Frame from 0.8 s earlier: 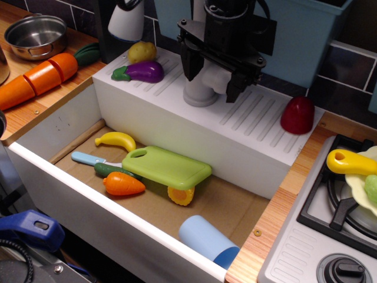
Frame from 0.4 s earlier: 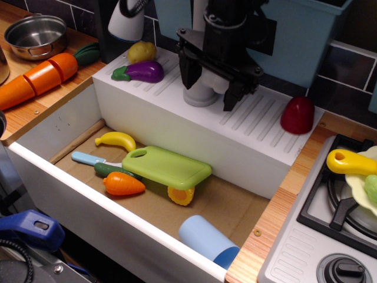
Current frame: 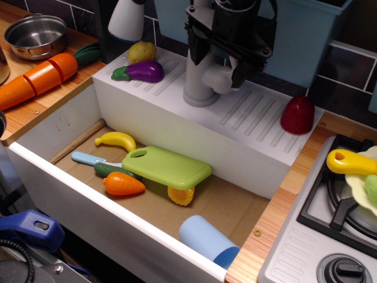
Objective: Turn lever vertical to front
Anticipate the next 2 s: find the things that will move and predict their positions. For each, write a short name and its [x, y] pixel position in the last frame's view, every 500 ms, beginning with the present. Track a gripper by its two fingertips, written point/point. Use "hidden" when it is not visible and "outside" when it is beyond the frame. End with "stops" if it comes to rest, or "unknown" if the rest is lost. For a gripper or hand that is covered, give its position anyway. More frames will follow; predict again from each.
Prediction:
black robot gripper: [196, 65]/[235, 88] [207, 56]/[246, 78] [217, 53]/[248, 71] [223, 57]/[241, 68] [219, 70]/[232, 75]

